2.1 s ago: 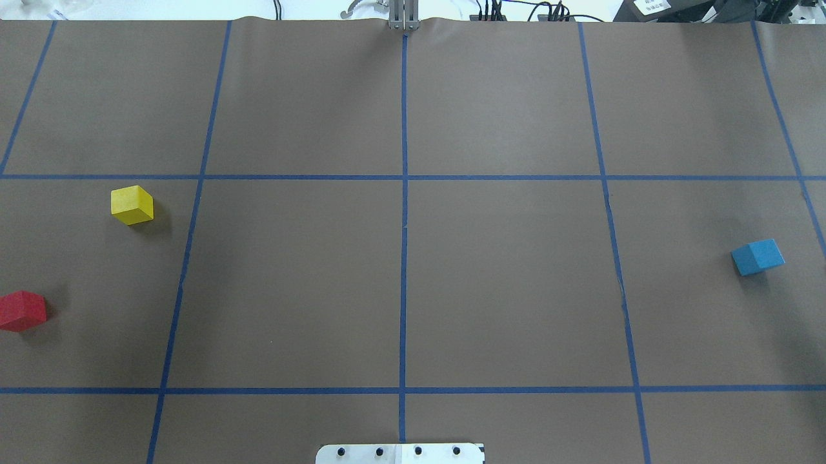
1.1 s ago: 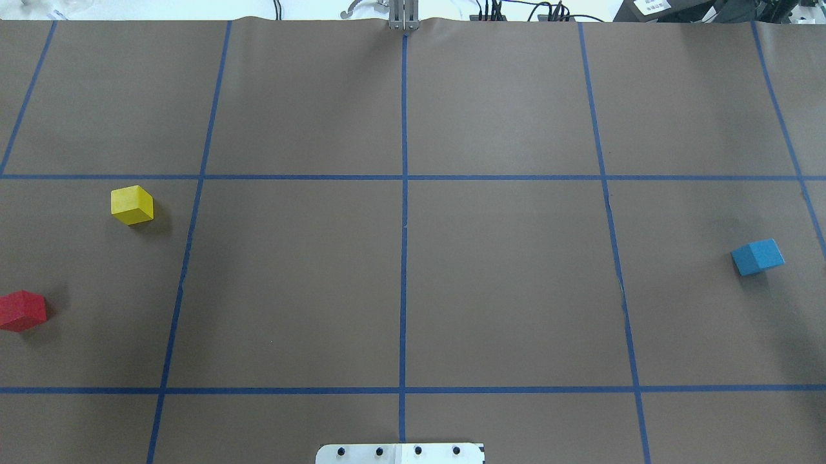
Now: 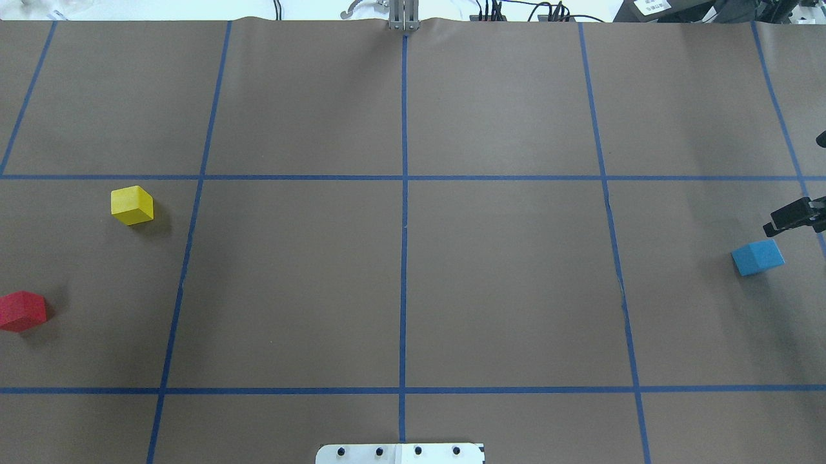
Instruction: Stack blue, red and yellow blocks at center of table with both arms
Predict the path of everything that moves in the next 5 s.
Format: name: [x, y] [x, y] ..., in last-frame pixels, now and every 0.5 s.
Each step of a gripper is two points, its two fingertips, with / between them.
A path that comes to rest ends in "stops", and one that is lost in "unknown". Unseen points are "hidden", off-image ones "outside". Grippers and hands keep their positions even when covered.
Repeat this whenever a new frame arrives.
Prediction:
blue block: [758, 258] [758, 258] [758, 258] [758, 258] [759, 258] [734, 231] [611, 189] [485, 175] [426, 187] [408, 205] [402, 215]
robot's right gripper: [772, 231]/[818, 227] [742, 234]/[788, 234] [741, 245]/[788, 243] [746, 258]/[792, 257] [742, 263]/[786, 262] [722, 243]/[748, 244] [620, 181]/[647, 186] [432, 176]/[459, 183] [385, 192]/[412, 199] [388, 207]/[415, 212] [390, 221]/[419, 225]

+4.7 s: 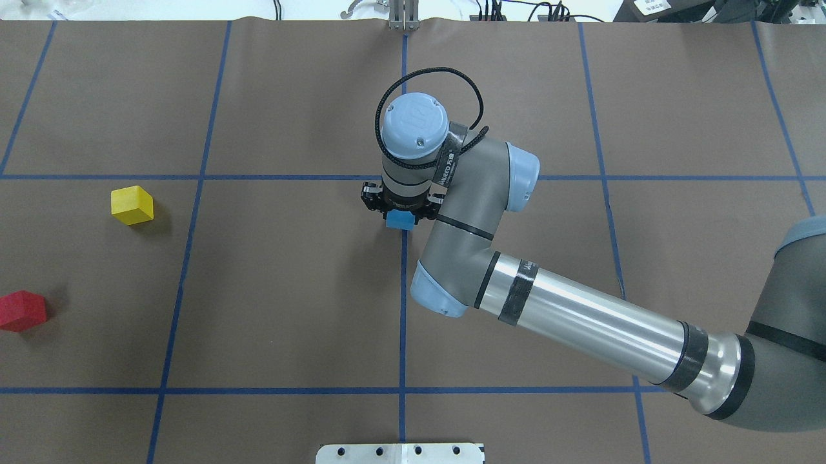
red block: [21, 311] [21, 311] [21, 311] [21, 311] [21, 311] [21, 311] [21, 311] [21, 311] [88, 275] [189, 241] [298, 211]
robot's left gripper: outside outside outside/[17, 182] outside/[16, 236] outside/[32, 267] outside/[28, 290] outside/[40, 299] [1, 316]/[39, 306] [64, 289]/[92, 281] [221, 227]/[251, 221] [353, 195]/[384, 194]
robot's right gripper: [389, 215]/[416, 219] [386, 221]/[423, 225] [400, 195]/[449, 203] [433, 190]/[483, 196] [433, 192]/[482, 198] [432, 194]/[482, 200] [433, 194]/[483, 200] [439, 196]/[488, 202] [481, 192]/[531, 199] [562, 188]/[612, 189] [644, 186]/[693, 180]

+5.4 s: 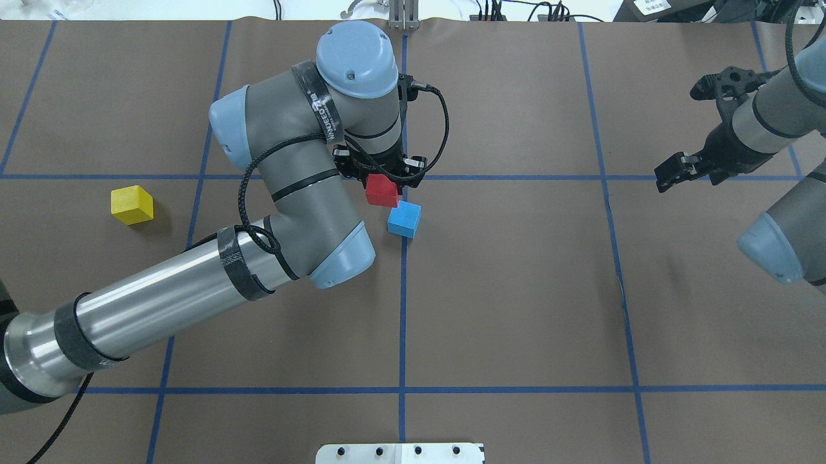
red block: [382, 188] [395, 195] [399, 201] [401, 205] stops
robot's left gripper: [372, 186]/[401, 191] [385, 192]/[414, 199] [391, 200]/[419, 208] stops

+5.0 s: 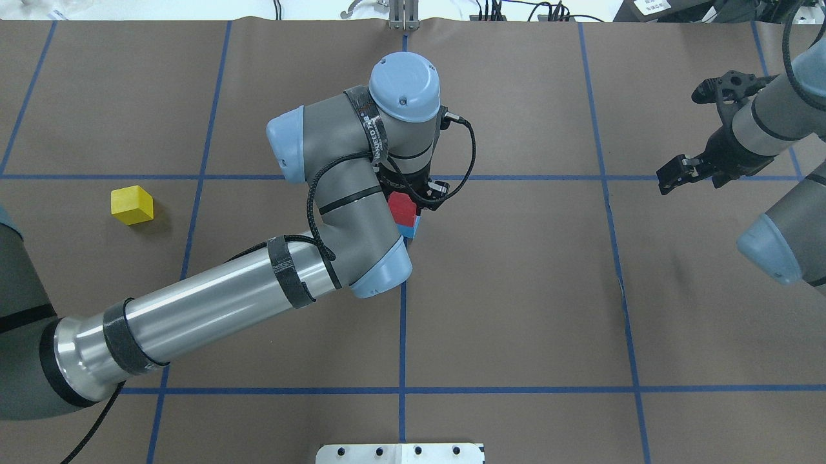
yellow block: [132, 205] [132, 205] [132, 205] [132, 205] [132, 205] [132, 205] [132, 205] [132, 205] [132, 205] [132, 205] [172, 191]
robot's left gripper: [392, 204]/[420, 212] [392, 205]/[419, 213] [393, 204]/[420, 212] [392, 204]/[423, 213] [386, 199]/[433, 213] [355, 188]/[407, 200] [192, 190]/[244, 205] [103, 205]/[153, 205] [102, 212]/[151, 207] [115, 206]/[163, 199] [130, 207]/[159, 203]

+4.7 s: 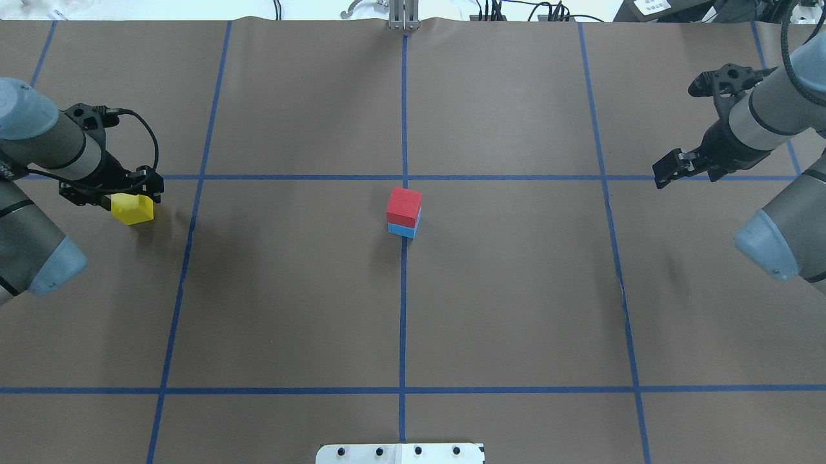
yellow block: [132, 205] [197, 182] [265, 171] [337, 182] [399, 192] stops
robot's left gripper: [116, 207]/[162, 200] [151, 202]/[178, 196] [279, 166]/[309, 162] [377, 174]/[409, 175] [388, 191]/[418, 195] stops
robot's right gripper: [659, 184]/[708, 178] [657, 183]/[707, 175] [663, 179]/[713, 172] [686, 178]/[737, 174] [694, 188]/[744, 185] stops

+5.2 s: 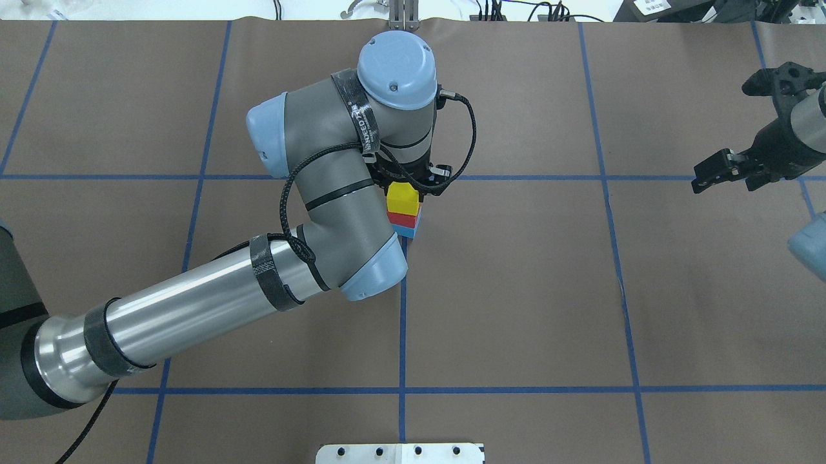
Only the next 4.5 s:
robot's left gripper: [393, 193]/[422, 198] [387, 193]/[428, 200] [382, 186]/[434, 195] [276, 178]/[330, 190] [53, 167]/[109, 185] outside outside stops
robot's right gripper: [695, 189]/[746, 186] [695, 189]/[746, 186] [697, 186]/[748, 184] [724, 173]/[776, 173] [764, 158]/[818, 160] [777, 165]/outside outside outside outside outside

